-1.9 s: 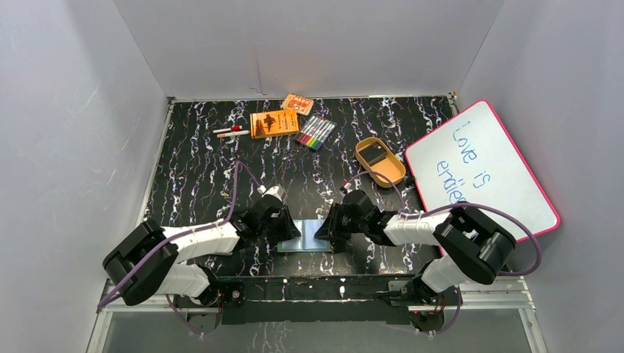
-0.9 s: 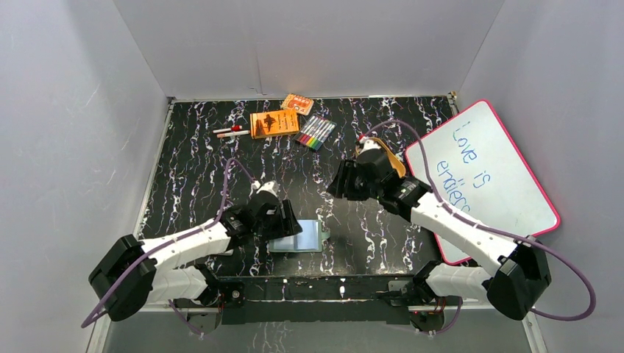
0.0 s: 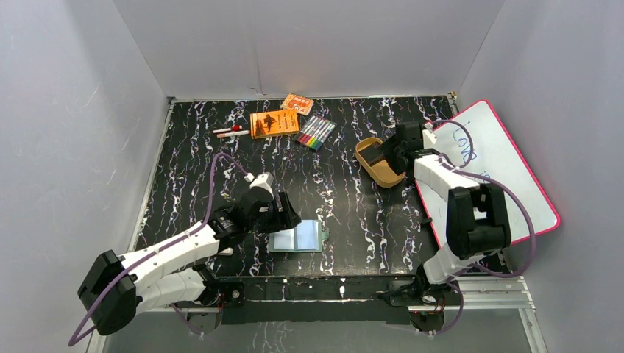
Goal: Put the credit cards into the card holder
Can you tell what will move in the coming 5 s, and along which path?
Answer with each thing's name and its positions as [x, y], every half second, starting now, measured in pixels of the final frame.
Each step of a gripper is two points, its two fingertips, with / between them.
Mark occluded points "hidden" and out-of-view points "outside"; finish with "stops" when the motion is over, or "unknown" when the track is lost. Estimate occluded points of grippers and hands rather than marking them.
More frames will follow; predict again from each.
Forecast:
robot's right gripper: [379, 150]/[390, 164] [376, 151]/[384, 164] [376, 153]/[383, 164] [375, 153]/[381, 163] [376, 155]/[379, 160] [375, 155]/[380, 162] [376, 157]/[379, 161] [378, 157]/[379, 159] [379, 155]/[379, 156] stops

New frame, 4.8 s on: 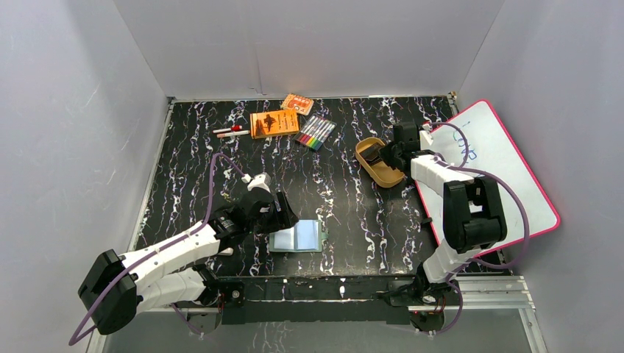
robot's right gripper: [381, 154]/[381, 154] [381, 153]/[381, 153] [377, 156]/[379, 160] [374, 154]/[384, 168] stops

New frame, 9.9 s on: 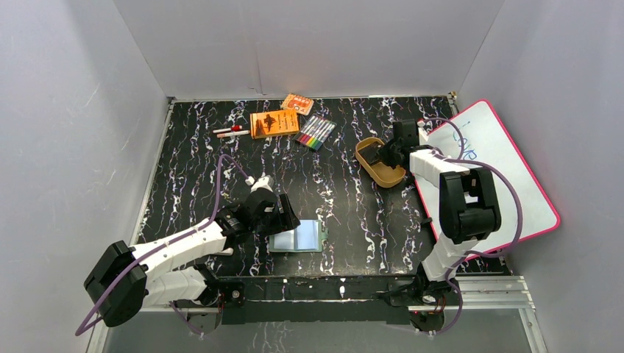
black credit card: [372, 153] [373, 150] [379, 145] [369, 137] [346, 149] [333, 163] [331, 164] stops
robot's left gripper: [280, 226]/[299, 222] [279, 226]/[299, 222] [278, 225]/[298, 221] [274, 199]/[295, 194] [291, 171]/[311, 170] [313, 163]/[321, 166] [323, 171]/[324, 175] [327, 177]/[327, 177] [325, 178]/[326, 179] [324, 179]/[325, 182] [320, 181]/[320, 184]
robot's right gripper: [378, 155]/[379, 156] [381, 149]/[381, 149] [384, 150]/[384, 150] [375, 137]/[375, 137] [350, 157]/[350, 157] [343, 165]/[343, 165] [342, 166]/[342, 166] [339, 169]/[339, 169] stops

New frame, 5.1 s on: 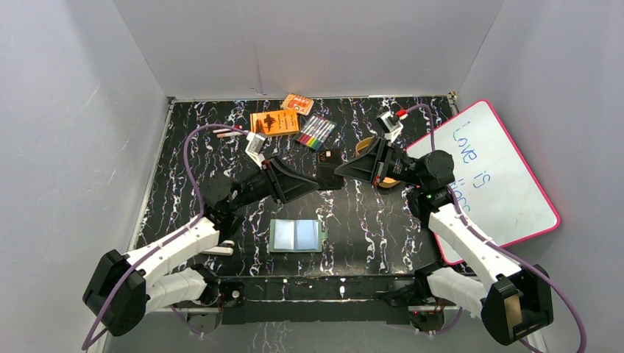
robot's left gripper: [319, 180]/[319, 183] [318, 179]/[317, 182] [321, 179]/[321, 181] [324, 180]/[323, 183] [308, 162]/[308, 168] [315, 159]/[314, 161] [315, 161]/[315, 161] [312, 162]/[313, 162] [298, 157]/[299, 156] [307, 163]/[309, 165] [314, 168]/[315, 169]

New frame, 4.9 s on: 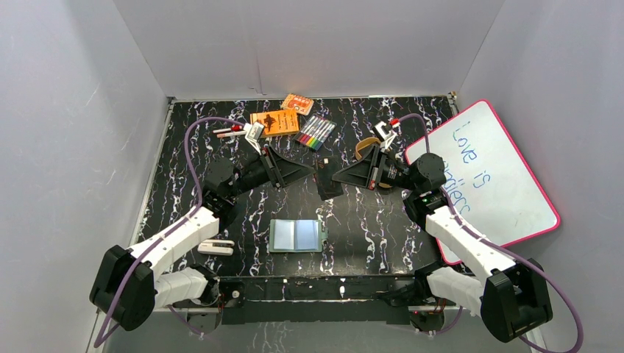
black credit card: [329, 175] [329, 175] [328, 175] [328, 175] [326, 176] [323, 188] [318, 187] [315, 190] [313, 195] [309, 197] [307, 198]
black credit card: [329, 179] [329, 179] [328, 180] [328, 180] [326, 180] [324, 193] [327, 275] [329, 299] stops
robot's left gripper: [314, 168]/[315, 169] [314, 167]/[314, 168] [313, 167]/[314, 168] [315, 168]/[316, 169] [321, 171]/[321, 171] [319, 176]/[319, 176] [315, 179]/[315, 178] [310, 181]/[311, 181] [313, 186]/[313, 186] [310, 188]/[310, 188] [296, 191]/[304, 191]
robot's right gripper: [332, 176]/[332, 176] [332, 175]/[332, 175] [332, 176]/[332, 176] [331, 176]/[331, 176] [328, 176]/[328, 176] [327, 179]/[327, 179] [325, 183]/[325, 184] [327, 183]/[329, 183] [320, 191]/[321, 191] [319, 190]/[319, 190] [315, 194]/[315, 194]

